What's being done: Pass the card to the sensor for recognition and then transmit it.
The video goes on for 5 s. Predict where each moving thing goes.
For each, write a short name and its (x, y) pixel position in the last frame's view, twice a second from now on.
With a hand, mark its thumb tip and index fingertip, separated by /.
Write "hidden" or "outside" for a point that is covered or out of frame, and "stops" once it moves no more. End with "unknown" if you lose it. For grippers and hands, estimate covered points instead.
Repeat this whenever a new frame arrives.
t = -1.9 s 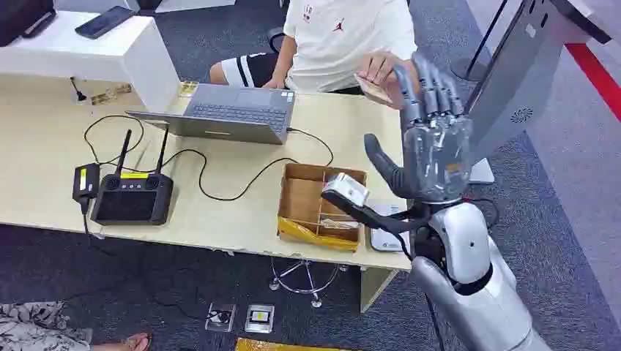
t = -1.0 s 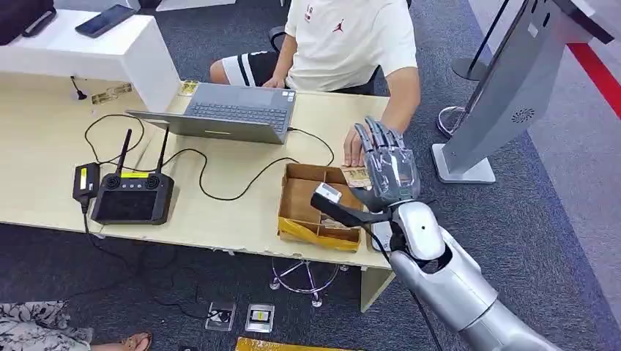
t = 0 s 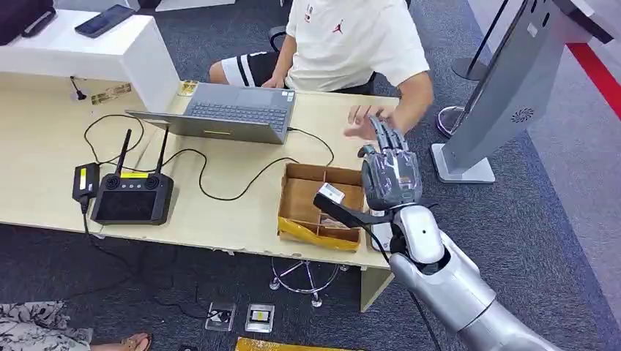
beige printed card: hidden hidden hidden hidden hidden hidden hidden hidden hidden (356, 121) (343, 132)
robot hand: (366, 155)/(360, 153) (381, 169)/(376, 165) (401, 195)/(395, 189) (391, 208)/(385, 204) (388, 219)/(382, 215) (388, 222)/(383, 220) (400, 177)/(393, 170) (401, 70)/(390, 58) (357, 104)/(354, 96) (382, 117)/(381, 83) (376, 155)/(389, 103)
human hand on the right: (345, 133)/(350, 120) (318, 87)/(315, 88) (314, 94)/(311, 94) (314, 96)/(310, 96) (314, 97)/(310, 97) (313, 98)/(310, 99) (321, 92)/(316, 97) (366, 50)/(353, 79) (367, 84)/(362, 99) (361, 111)/(362, 118) (337, 103)/(335, 118)

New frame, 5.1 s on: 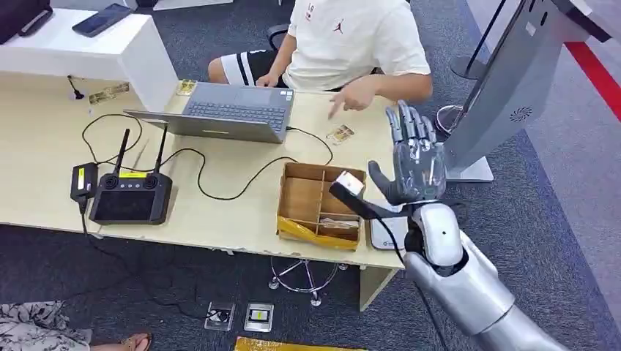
robot hand: (373, 164)/(389, 110) (327, 233)/(327, 173) (321, 247)/(318, 195) (335, 245)/(337, 197) (344, 236)/(351, 187) (347, 229)/(358, 181) (344, 233)/(355, 186) (339, 241)/(347, 193) (339, 240)/(347, 195) (340, 240)/(345, 196) (333, 234)/(337, 192)
human hand on the right: (332, 100)/(329, 117) (310, 86)/(307, 88) (308, 90)/(305, 92) stops

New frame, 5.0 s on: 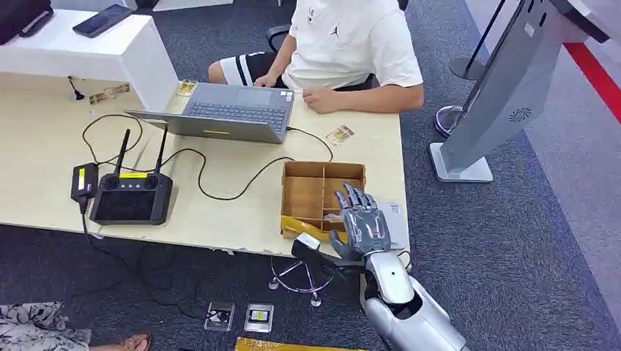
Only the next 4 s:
robot hand: (333, 234)/(337, 192) (329, 231)/(331, 203) (332, 229)/(329, 211) (336, 225)/(331, 217) (337, 224)/(333, 218) (342, 192)/(337, 186) (350, 156)/(343, 145) (371, 94)/(365, 86) (403, 109)/(409, 74)
human hand on the right: (307, 91)/(303, 93) (307, 91)/(303, 93) (307, 91)/(303, 93) (306, 91)/(302, 93) (306, 91)/(302, 93) (306, 91)/(302, 93) (342, 85)/(339, 104) (353, 82)/(344, 104) (389, 104)/(387, 114)

